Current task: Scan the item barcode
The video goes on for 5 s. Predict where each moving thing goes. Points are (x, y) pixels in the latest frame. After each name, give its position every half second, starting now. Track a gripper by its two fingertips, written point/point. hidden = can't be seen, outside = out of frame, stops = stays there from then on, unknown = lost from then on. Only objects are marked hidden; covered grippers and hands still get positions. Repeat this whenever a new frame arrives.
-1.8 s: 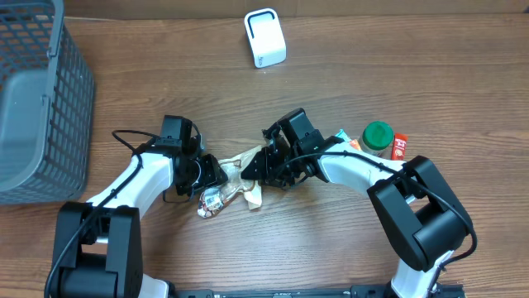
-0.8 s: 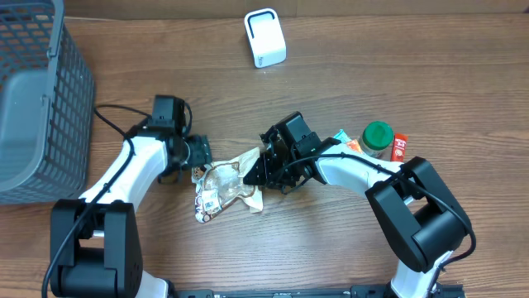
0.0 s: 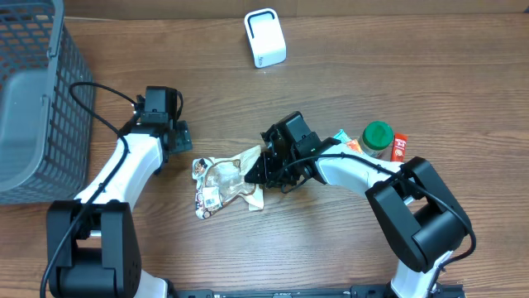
beige snack pouch with clear window: (229, 180) (229, 176) (224, 118) (225, 61) (237, 17) (252, 5) (261, 10) (262, 18) (259, 22) (256, 12) (273, 93)
robot's right gripper: (247, 180)/(252, 181) (247, 176)/(252, 176) (249, 129)/(254, 125) (255, 57)/(260, 50) (258, 22)/(262, 16) (267, 9)/(271, 5) (273, 17)/(277, 14) (271, 29)/(274, 25) (261, 40)/(265, 36) (271, 20)/(276, 16) (301, 119)/(306, 116)

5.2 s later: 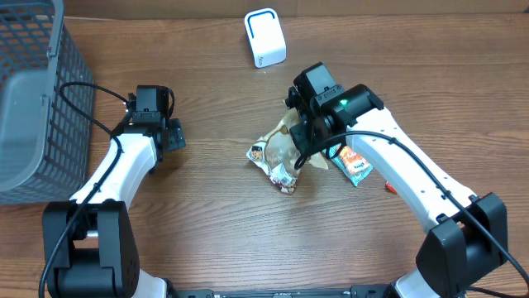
beige snack pouch with clear window: (286, 151) (287, 164) stops
robot's right gripper: (303, 145)/(308, 142) (286, 150)/(322, 133) (286, 149)/(321, 132) (286, 149)/(321, 132) (286, 148)/(321, 132) (287, 147)/(322, 130) (315, 135)/(360, 112) (402, 181)/(462, 151) (415, 209)/(475, 184) (410, 264)/(463, 243) (419, 219)/(488, 190)

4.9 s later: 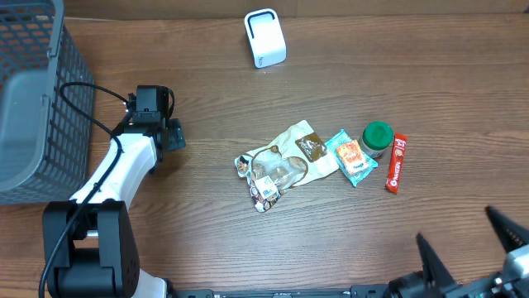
robot's right gripper: (422, 234)/(487, 207) (381, 185)/(447, 157) (349, 182)/(397, 158) (351, 177)/(396, 159) (354, 177)/(397, 164) stops

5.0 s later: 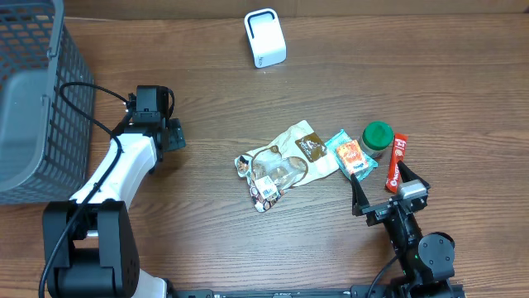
robot's left gripper: (130, 144)/(169, 136) (130, 144)/(169, 136) (126, 137)/(166, 127) (84, 115)/(134, 97) (80, 153)/(132, 134) (63, 206)/(120, 183) (67, 171)/(125, 160) (110, 161)/(163, 162) (139, 170)/(184, 170) (142, 173)/(186, 175) (142, 173)/(186, 175)

